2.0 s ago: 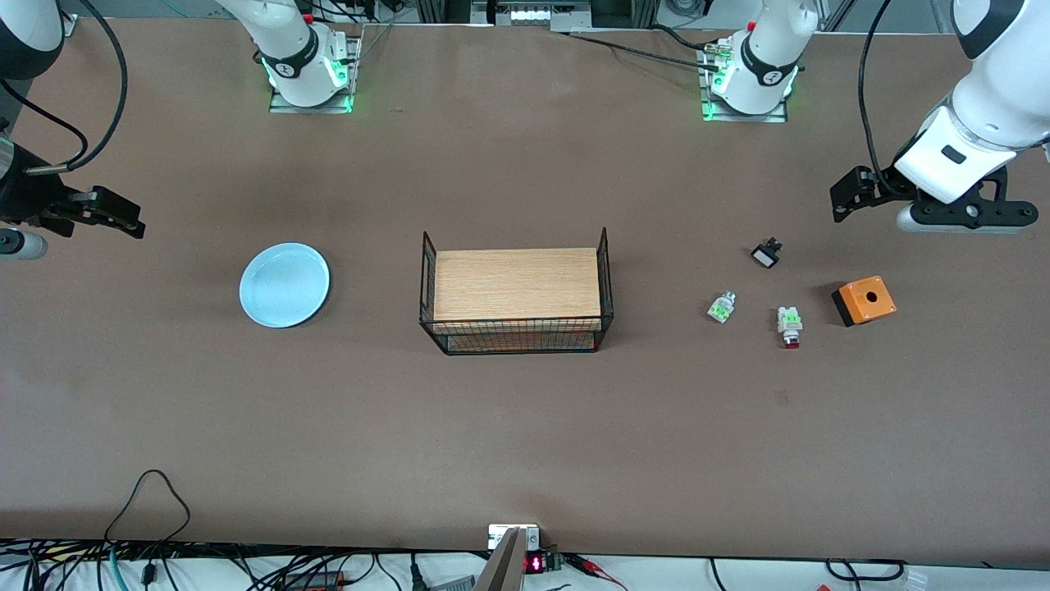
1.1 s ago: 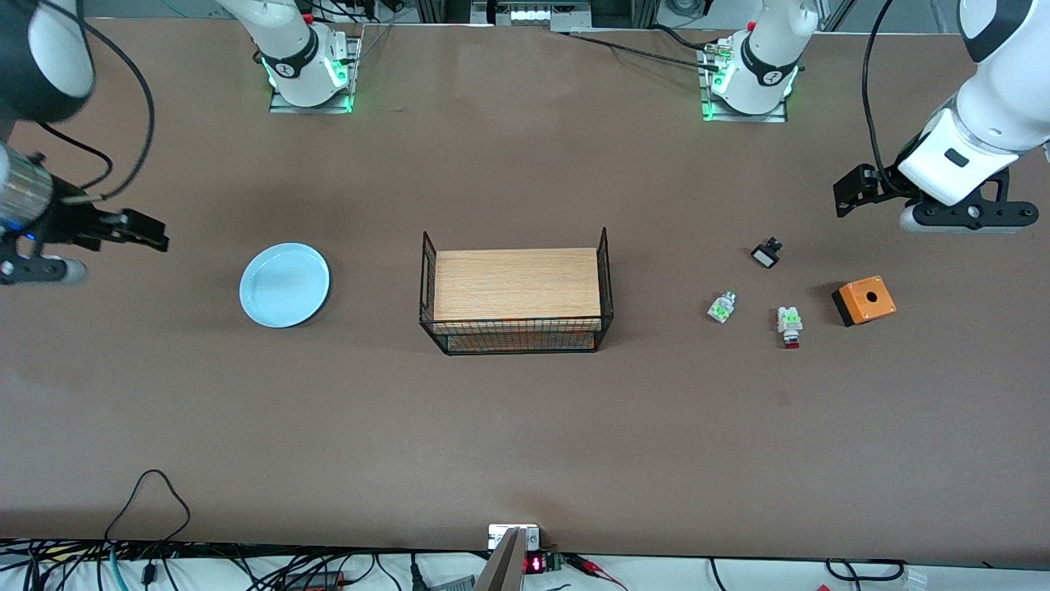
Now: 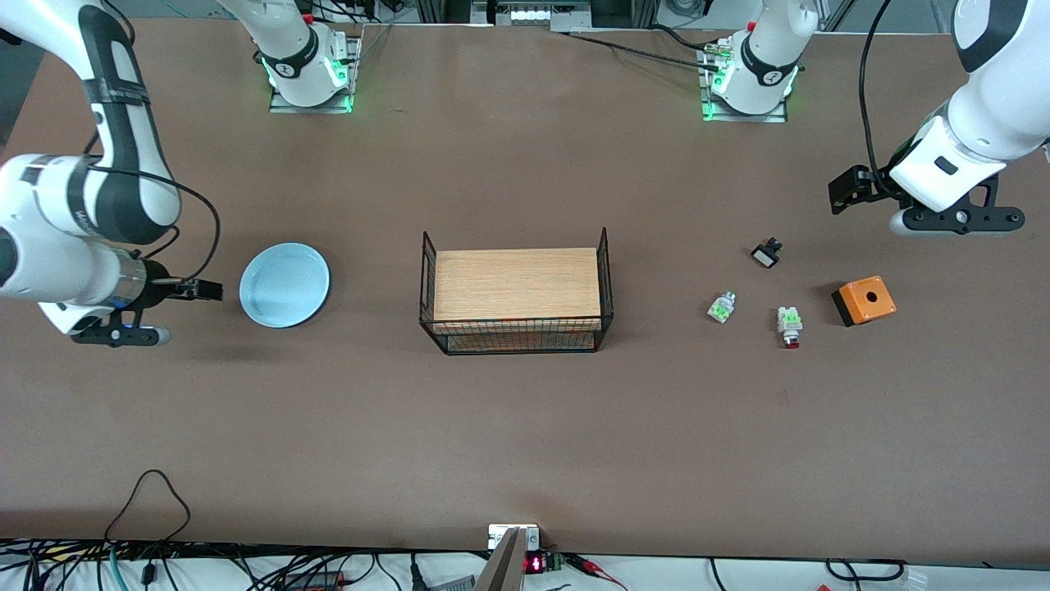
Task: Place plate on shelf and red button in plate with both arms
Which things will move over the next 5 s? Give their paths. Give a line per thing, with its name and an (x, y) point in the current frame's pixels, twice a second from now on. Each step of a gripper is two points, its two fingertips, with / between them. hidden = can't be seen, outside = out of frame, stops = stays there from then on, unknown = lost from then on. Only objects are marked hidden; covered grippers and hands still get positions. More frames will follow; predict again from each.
light blue plate: (284, 284) (284, 284) (284, 284) (285, 284) (286, 284) (286, 282) (278, 271) (271, 259) (328, 228) (413, 204) (467, 225)
robot's right gripper: (170, 292)/(218, 294) (200, 282)/(243, 285) (216, 278)/(257, 279) (227, 282)/(257, 282) (239, 282)/(250, 282) (244, 282)/(245, 282) (233, 274)/(234, 274) (220, 240)/(221, 240) (279, 194)/(280, 195) (372, 157)/(373, 159) (435, 177)/(436, 178)

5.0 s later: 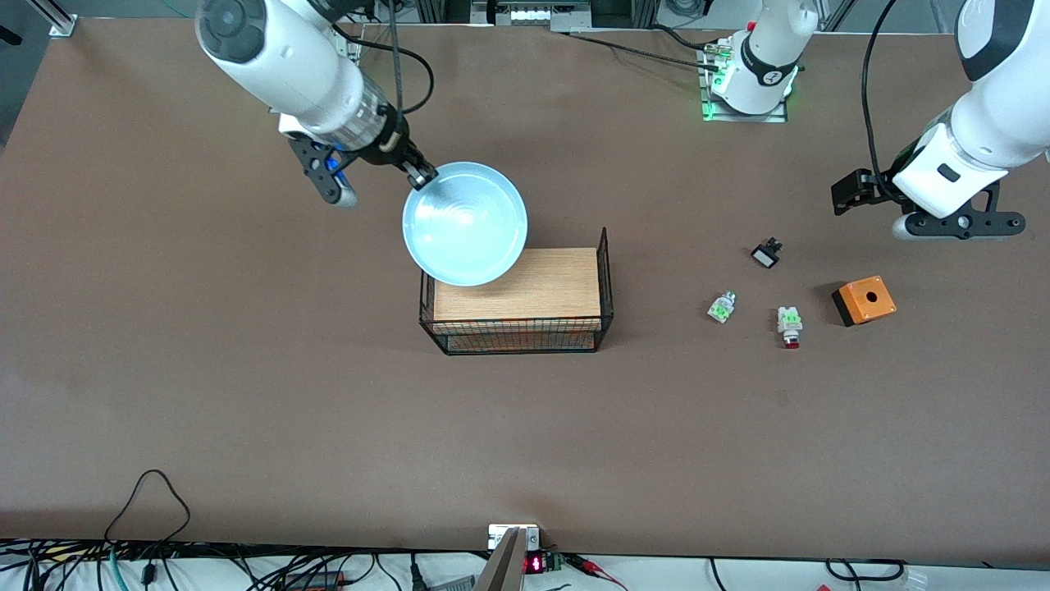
light blue plate: (464, 223) (492, 236) (502, 260) (508, 269) (515, 277) stops
robot's left gripper: (837, 210)/(900, 209) (838, 210)/(900, 209) (839, 208)/(901, 207) (846, 208)/(907, 205) (844, 210)/(905, 208) (836, 206)/(897, 205) (807, 253)/(863, 255) (793, 337)/(839, 341) (770, 327)/(811, 331) (783, 324)/(802, 326) (794, 317)/(814, 319)
robot's right gripper: (431, 174)/(432, 176) (461, 188)/(462, 189) (473, 214)/(474, 216) (481, 225)/(481, 226) (485, 229)/(488, 233) (436, 213)/(457, 243) (324, 191)/(368, 221) (170, 243)/(225, 264) (41, 238)/(103, 248) (65, 217)/(129, 223) (89, 216)/(153, 219)

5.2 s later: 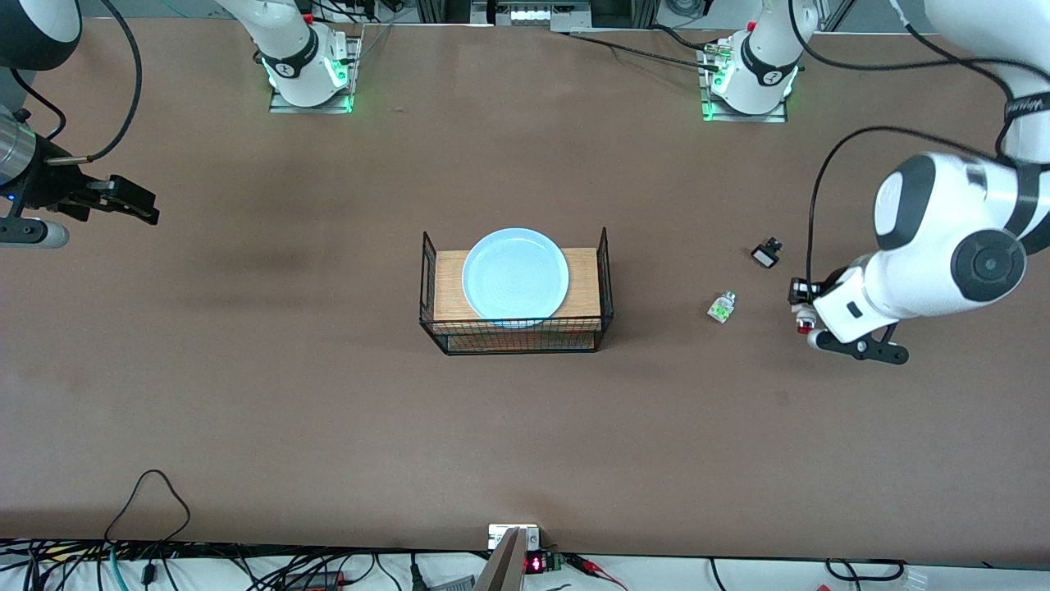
red button with white-green body: (804, 312) hidden hidden (565, 253) (538, 271) hidden (536, 291) stops
robot's left gripper: (792, 299)/(815, 304) (685, 234)/(711, 237) (590, 220)/(614, 225) (550, 234)/(574, 239) (522, 259)/(544, 265) (517, 268)/(539, 274) (508, 271)/(558, 286) (590, 240)/(653, 246) (697, 256)/(761, 262) (780, 234)/(847, 251) (825, 217)/(898, 226)

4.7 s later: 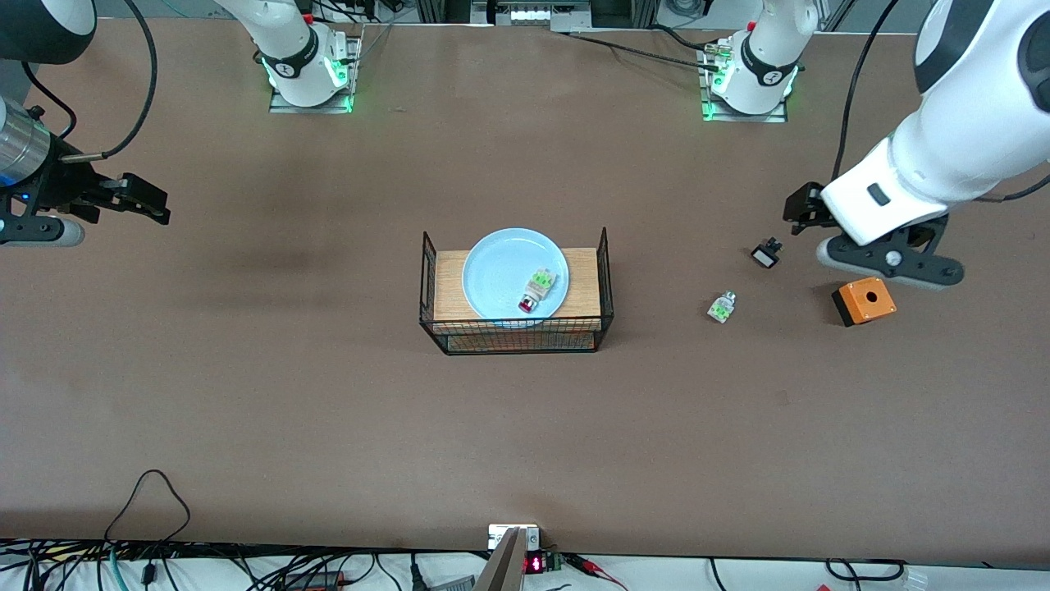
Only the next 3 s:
robot's left gripper: (795, 229)/(865, 244) (837, 209)/(909, 216) (879, 197)/(951, 201) (889, 198)/(961, 203) (895, 203)/(968, 208) stops

